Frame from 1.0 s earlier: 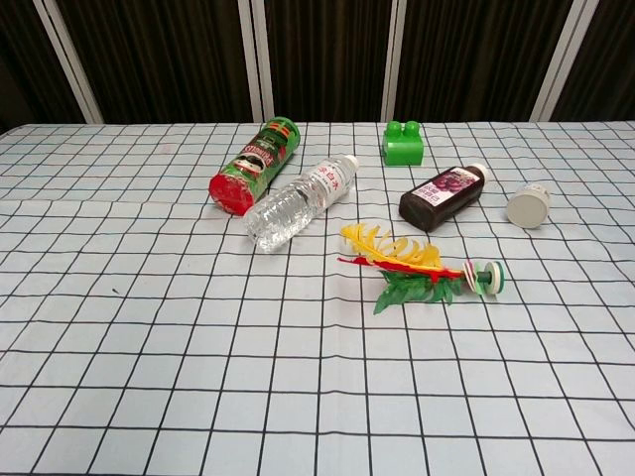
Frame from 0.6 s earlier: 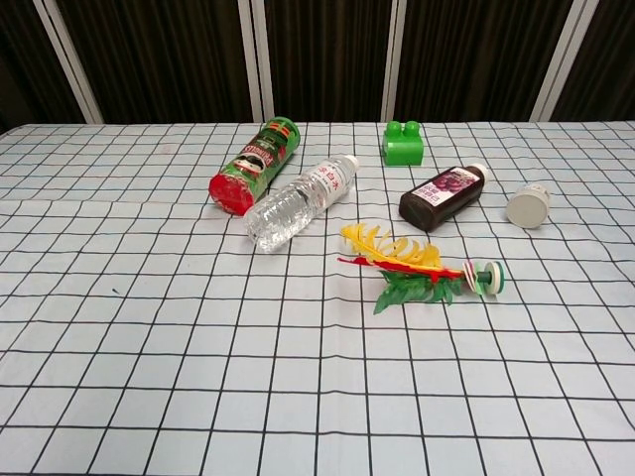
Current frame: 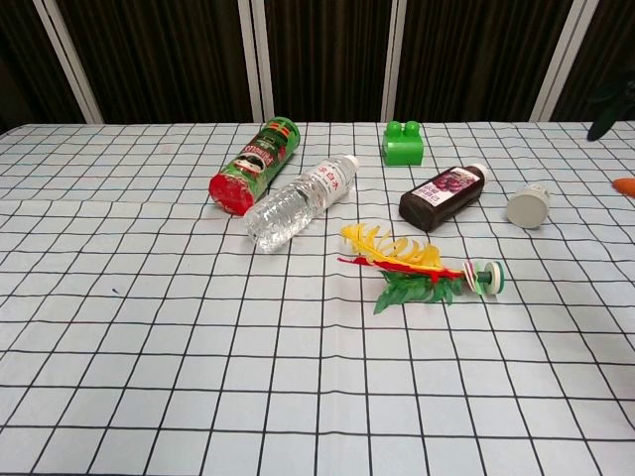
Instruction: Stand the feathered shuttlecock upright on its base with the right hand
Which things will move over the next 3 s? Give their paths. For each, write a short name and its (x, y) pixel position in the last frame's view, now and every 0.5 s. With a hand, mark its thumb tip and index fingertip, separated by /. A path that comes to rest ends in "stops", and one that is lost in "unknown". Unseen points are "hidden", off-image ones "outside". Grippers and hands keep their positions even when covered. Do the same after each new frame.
colourful feathered shuttlecock: (422, 270) (422, 270) (422, 270) (422, 270) (421, 273) (437, 241) (487, 216)
right robot hand: (613, 183)/(591, 138) (437, 252)/(428, 223) (383, 262)/(381, 238) (361, 278)/(361, 258) (355, 268)/(355, 262) (404, 204)/(405, 198) (509, 160)/(504, 154)

